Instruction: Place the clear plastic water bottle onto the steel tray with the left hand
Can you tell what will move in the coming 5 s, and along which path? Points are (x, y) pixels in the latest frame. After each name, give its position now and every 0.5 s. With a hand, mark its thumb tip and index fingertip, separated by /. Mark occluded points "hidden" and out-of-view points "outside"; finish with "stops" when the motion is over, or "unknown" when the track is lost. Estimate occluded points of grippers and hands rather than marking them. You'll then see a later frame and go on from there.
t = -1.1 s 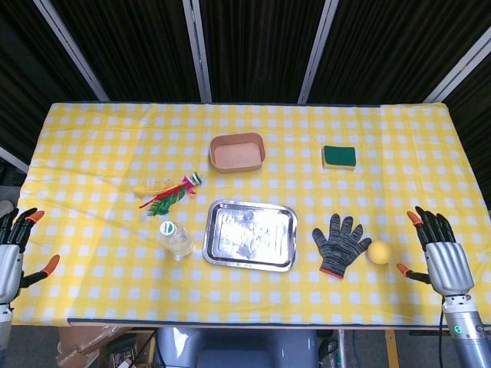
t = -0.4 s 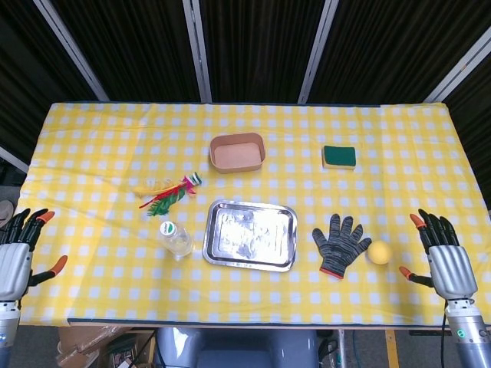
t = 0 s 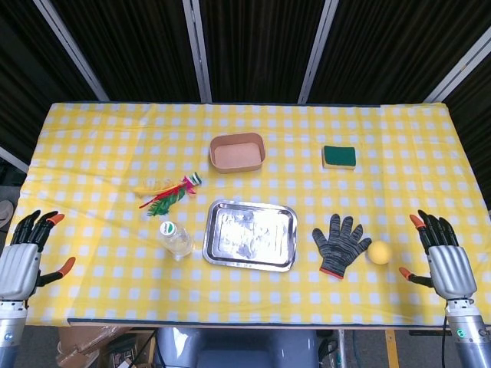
clear plastic water bottle: (176, 240) (176, 240) (177, 240) (180, 239) (184, 229) (211, 217) (223, 213) (209, 211) (210, 220) (239, 226) (200, 218)
left robot hand: (74, 258)/(64, 215) (137, 260)/(132, 217) (177, 259)/(176, 223) (188, 249)/(190, 226) (192, 239)/(194, 215) (220, 230)/(224, 206) (231, 228)/(237, 200) (218, 225)/(222, 198) (218, 233)/(222, 207) (246, 240)/(251, 215) (207, 231)/(211, 208)
right robot hand: (400, 268)/(410, 215) (398, 269)/(408, 216) (397, 270)/(407, 217) (396, 271)/(406, 217) (395, 271)/(405, 218) (396, 271)/(405, 217) (394, 271)/(403, 218) stops

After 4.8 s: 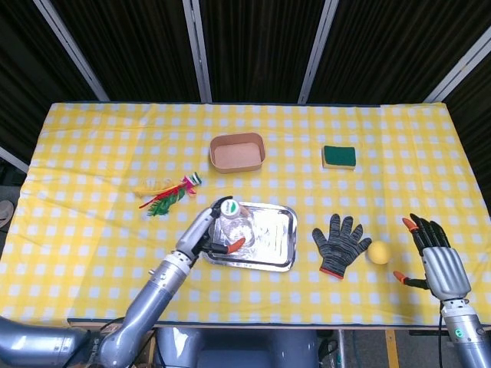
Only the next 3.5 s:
clear plastic water bottle: (237, 225) (144, 209) (195, 215) (244, 226) (255, 234) stops
left robot hand: (244, 238)/(249, 215) (153, 220)/(156, 197) (204, 228)/(207, 204) (252, 238)/(251, 214) (264, 247)/(260, 218) (262, 256)/(257, 211) (203, 250)/(196, 196) (87, 237)/(66, 188)

